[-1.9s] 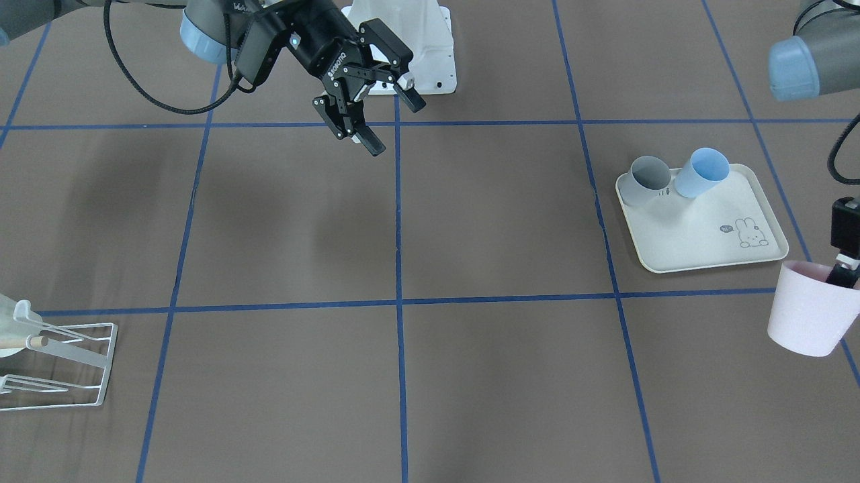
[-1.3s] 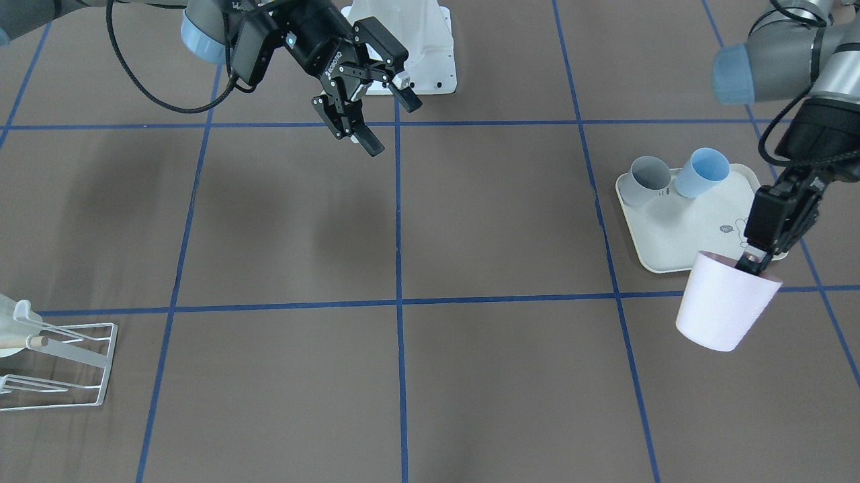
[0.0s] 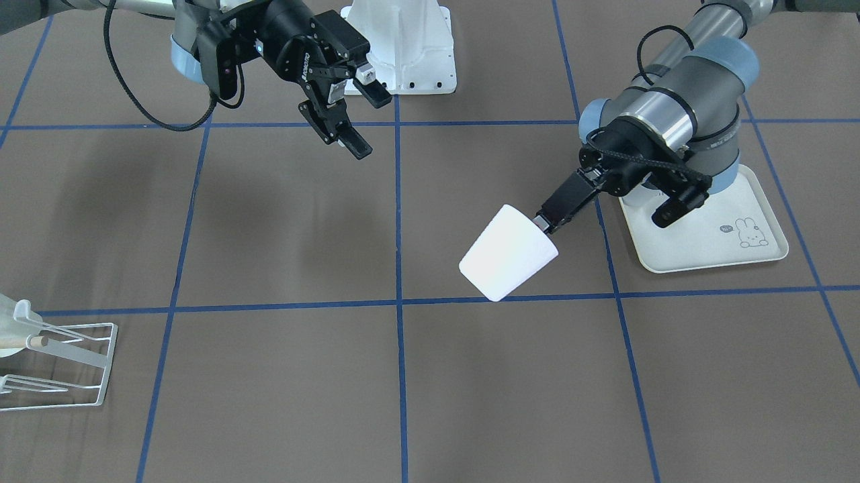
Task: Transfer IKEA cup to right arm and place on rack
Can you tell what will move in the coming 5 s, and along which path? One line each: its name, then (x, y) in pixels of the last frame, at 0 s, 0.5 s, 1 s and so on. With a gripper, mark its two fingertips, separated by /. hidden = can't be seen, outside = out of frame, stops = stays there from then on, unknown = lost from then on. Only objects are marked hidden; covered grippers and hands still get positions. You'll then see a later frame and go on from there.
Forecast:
pale pink cup: (508, 252) (476, 225) (443, 197) (412, 170) (390, 158) (372, 148) (366, 144) (361, 140) (356, 137) (353, 134) (350, 133)
robot's left gripper: (521, 249)/(521, 248) (492, 219)/(493, 218) (455, 190)/(456, 190) (417, 171)/(418, 171) (396, 159)/(397, 159) (379, 148)/(379, 148) (377, 146)/(378, 145) (372, 144)/(372, 144) (366, 140)/(367, 139) (364, 137)/(364, 137) (360, 133)/(360, 132)
robot's right gripper: (386, 105)/(368, 153) (366, 104)/(356, 153) (363, 114)/(354, 160) (365, 114)/(357, 161) (364, 115)/(357, 160) (362, 116)/(357, 160) (356, 126)/(351, 169) (348, 133)/(344, 176) (350, 137)/(346, 179) (352, 140)/(347, 180) (354, 151)/(351, 180)

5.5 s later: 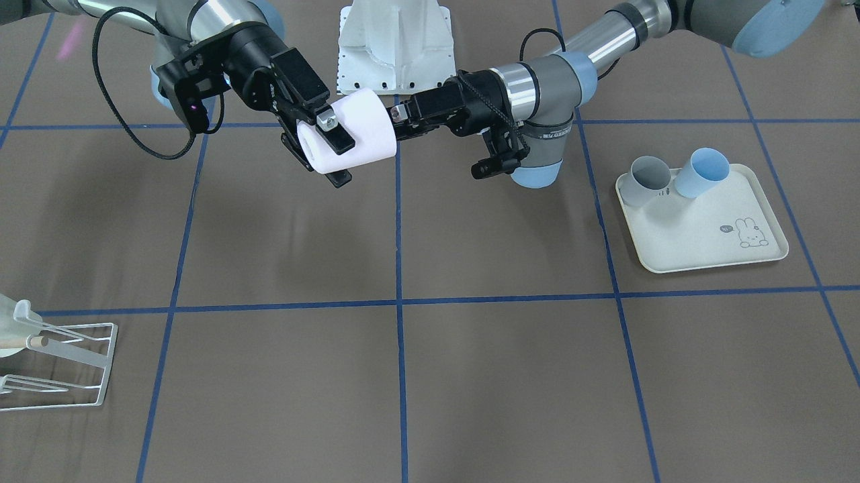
pale pink cup: (347, 131) (276, 188) hidden hidden hidden hidden hidden hidden hidden hidden hidden
robot's left gripper: (357, 137)/(367, 124) (364, 143)/(380, 121) (370, 163)/(379, 133) (377, 191)/(375, 156) (381, 201)/(375, 166) (382, 205)/(374, 171) (384, 207)/(376, 174) (387, 207)/(379, 175) (390, 209)/(382, 178) stops
robot's right gripper: (348, 151)/(346, 181) (305, 178)/(305, 209) (150, 314)/(145, 328) outside outside outside outside outside outside outside outside

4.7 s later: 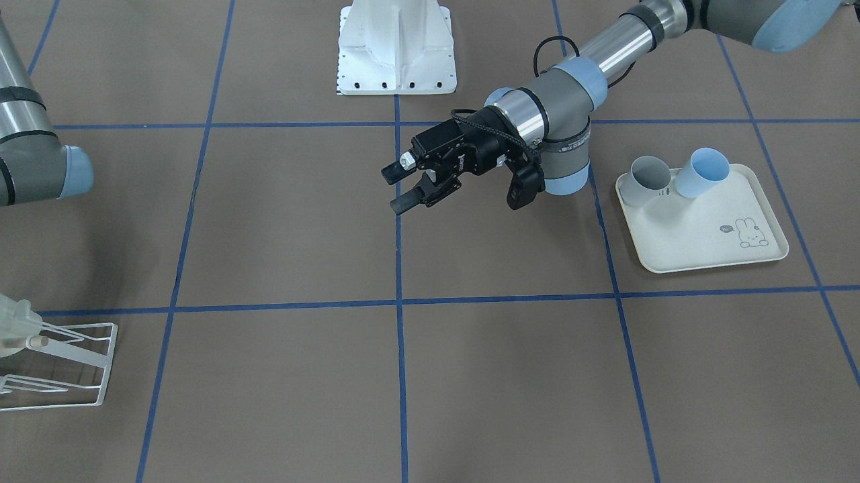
robot's left gripper: (392, 210)/(385, 179) (392, 210)/(384, 179) (391, 209)/(383, 178) (390, 208)/(382, 178) (390, 208)/(382, 178) (398, 217)/(388, 186) (429, 215)/(411, 178) (547, 163)/(508, 122) (637, 178)/(590, 152) (728, 182)/(675, 163) (767, 175)/(715, 158)
robot's right gripper: outside outside outside outside outside outside outside outside (34, 232)/outside (214, 177)/(164, 203) (302, 156)/(255, 186)

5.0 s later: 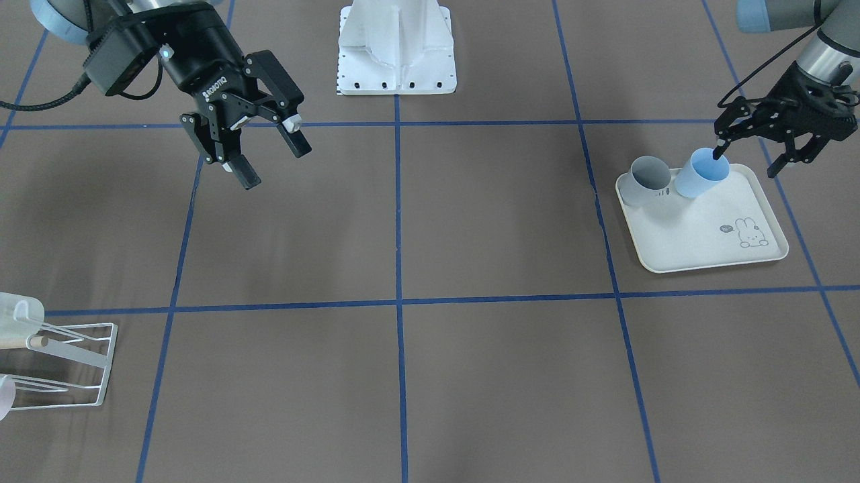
light blue cup: (701, 173) (701, 173) (701, 173) (701, 173) (701, 173) (701, 173) (701, 173) (711, 176) (758, 189) (783, 237) (727, 253)
robot's left gripper: (767, 175)/(716, 159) (767, 186)/(725, 172) (766, 187)/(725, 174) (766, 188)/(726, 175) (754, 185)/(715, 171) (740, 184)/(709, 172) (727, 182)/(718, 177) (726, 179)/(725, 178) (786, 190)/(784, 189) (818, 230)/(816, 230) (787, 277)/(785, 277)
robot's right gripper: (303, 156)/(256, 186) (315, 154)/(269, 184) (316, 155)/(270, 185) (317, 159)/(271, 190) (316, 160)/(271, 191) (316, 160)/(271, 191) (318, 158)/(273, 190) (320, 157)/(274, 189) stops

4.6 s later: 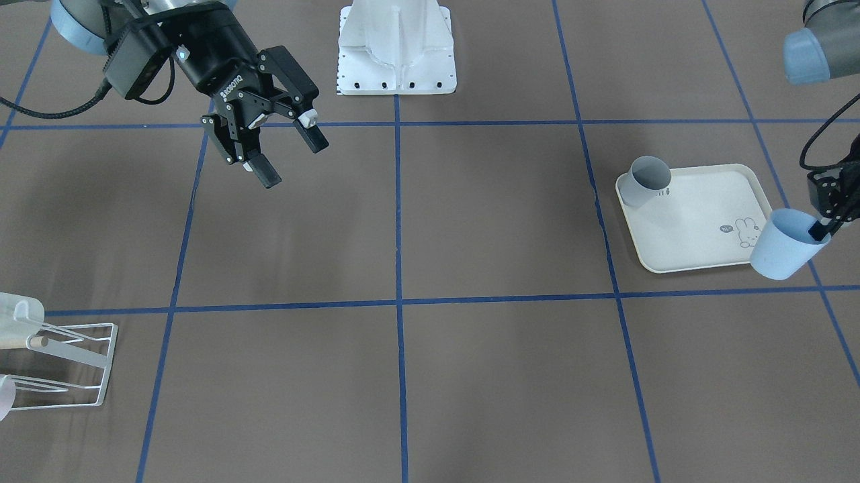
light blue cup: (787, 244) (715, 254) (643, 264) (571, 272) (512, 226) (471, 191) (444, 164) (429, 150) (418, 139) (406, 128) (402, 123)
robot's left gripper: (819, 239)/(817, 238) (769, 283)/(767, 283) (628, 292)/(627, 292) (585, 268)/(585, 268) (518, 232)/(519, 231) (466, 193)/(467, 192) (441, 166)/(442, 165) (435, 160)/(436, 159) (422, 149)/(423, 148) (410, 133)/(411, 132) (406, 127)/(408, 126)
robot's right gripper: (321, 151)/(278, 184) (321, 150)/(278, 183) (333, 149)/(300, 185) (385, 130)/(359, 171) (393, 104)/(375, 151) (403, 102)/(387, 149) (409, 107)/(392, 153) (406, 109)/(389, 155) stops

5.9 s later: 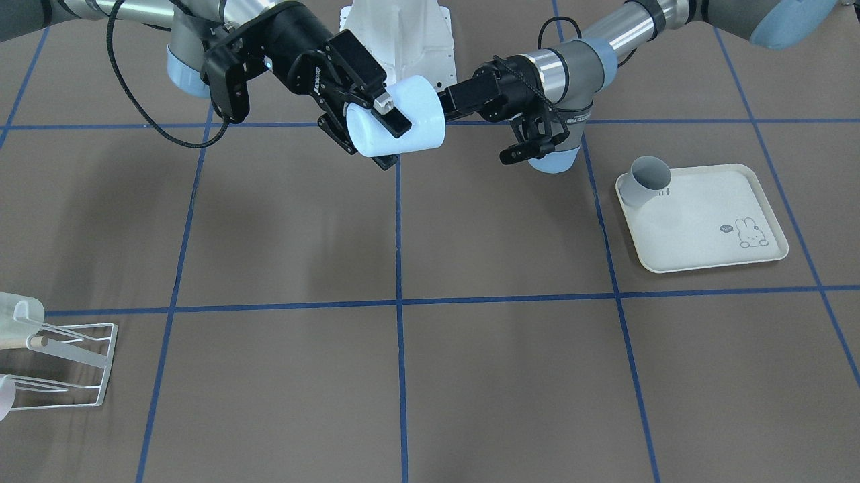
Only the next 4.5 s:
light blue cup: (396, 117) (368, 136) (317, 170) (195, 256) (72, 342) hidden hidden hidden hidden (5, 381)
robot's left gripper: (395, 122)/(405, 115) (395, 122)/(423, 97) (411, 140)/(436, 102) (407, 154)/(411, 106) (401, 154)/(394, 105) (409, 160)/(400, 116) stops
robot's right gripper: (405, 132)/(393, 163) (393, 141)/(382, 172) (332, 182)/(321, 211) (178, 309)/(159, 322) (16, 394)/outside outside outside outside outside outside

